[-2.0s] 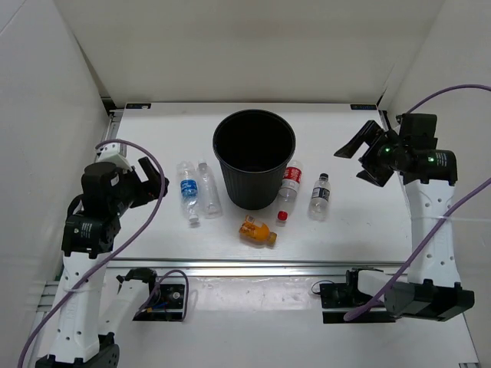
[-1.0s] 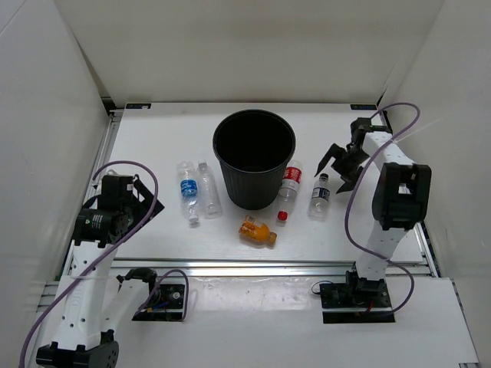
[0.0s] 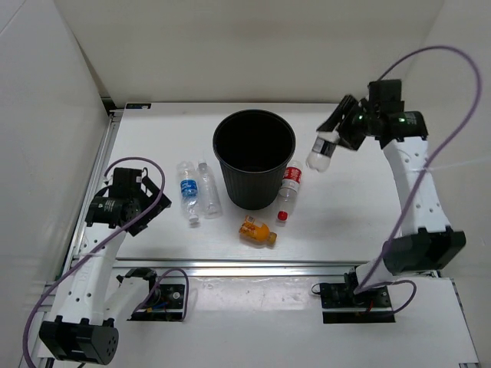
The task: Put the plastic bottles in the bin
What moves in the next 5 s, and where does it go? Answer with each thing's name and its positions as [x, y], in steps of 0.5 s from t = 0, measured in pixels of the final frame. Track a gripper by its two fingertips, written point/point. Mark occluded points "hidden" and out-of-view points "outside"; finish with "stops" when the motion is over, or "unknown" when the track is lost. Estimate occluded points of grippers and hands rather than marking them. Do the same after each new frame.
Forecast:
small black-label bottle: [324, 148] [252, 157] hidden hidden hidden hidden hidden hidden hidden hidden hidden
blue-label bottle: [189, 192] [189, 192] [190, 192] [190, 194] [176, 145] [247, 123] [256, 158] [253, 169] stops
red-label bottle with red cap: [289, 190] [289, 190] [289, 190] [289, 190] [289, 190] [289, 190] [289, 190] [289, 190] [291, 187] [314, 193] [336, 105]
robot's left gripper: [146, 224]/[168, 205] [152, 209]/[174, 193] [174, 198]/[196, 188] [180, 198]/[198, 191] [170, 164]/[186, 156] [228, 91]/[247, 86] [216, 103]/[249, 98] [158, 190]/[184, 175] [160, 220]/[183, 202] [159, 225]/[182, 207] [169, 215]/[193, 200]
robot's right gripper: [318, 130]/[333, 142] [261, 108]/[283, 120] [293, 123]/[316, 134] [313, 140]/[336, 152] [312, 141]/[333, 154] [312, 143]/[332, 156] [316, 156]/[336, 173] [298, 181]/[316, 198] [283, 172]/[300, 188] [303, 186]/[313, 195] [345, 92]/[356, 105]

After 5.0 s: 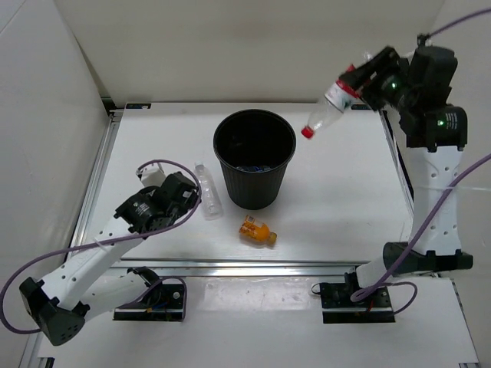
red-label bottle with red cap: [338, 97] [262, 128] [243, 158] [243, 158] [243, 158] [243, 156] stops
clear unlabelled bottle: [208, 191] [208, 190] [207, 190] [210, 177] [220, 135] [263, 136] [276, 146] stops
robot's left gripper: [169, 212]/[193, 197] [170, 199]/[192, 185] [190, 188]/[213, 181] [199, 196]/[213, 191] [178, 131]/[195, 121] [230, 120]/[258, 116] [139, 177]/[163, 161] [136, 205]/[160, 186] [138, 212]/[162, 195] [146, 214]/[173, 200] [145, 216]/[172, 202]
robot's right gripper: [341, 76]/[352, 88] [281, 95]/[304, 108] [305, 112]/[330, 126] [321, 121]/[345, 135] [315, 131]/[338, 145] [310, 140]/[332, 155] [304, 195]/[314, 220] [286, 205]/[298, 232] [263, 233]/[284, 222] [253, 237]/[265, 212] [245, 244]/[255, 220]

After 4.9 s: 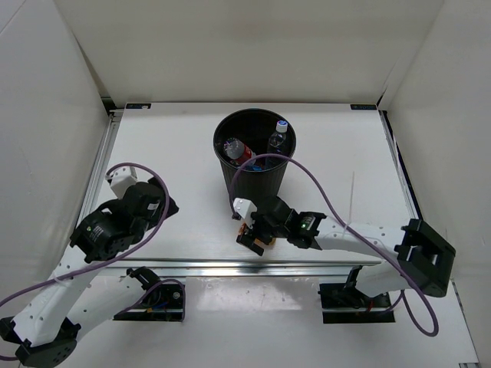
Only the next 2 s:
clear unlabelled bottle: [277, 145] [277, 145] [261, 147] stops
small orange bottle: [256, 236] [254, 244] [252, 230] [238, 136] [250, 160]
robot's left gripper: [146, 216]/[172, 201] [144, 222]/[169, 205] [146, 225]/[170, 208] [156, 215]/[181, 200] [150, 208]/[175, 192]
robot's right gripper: [245, 244]/[254, 219] [246, 247]/[253, 232] [245, 238]/[253, 220] [234, 122]/[257, 103] [268, 128]/[298, 123]

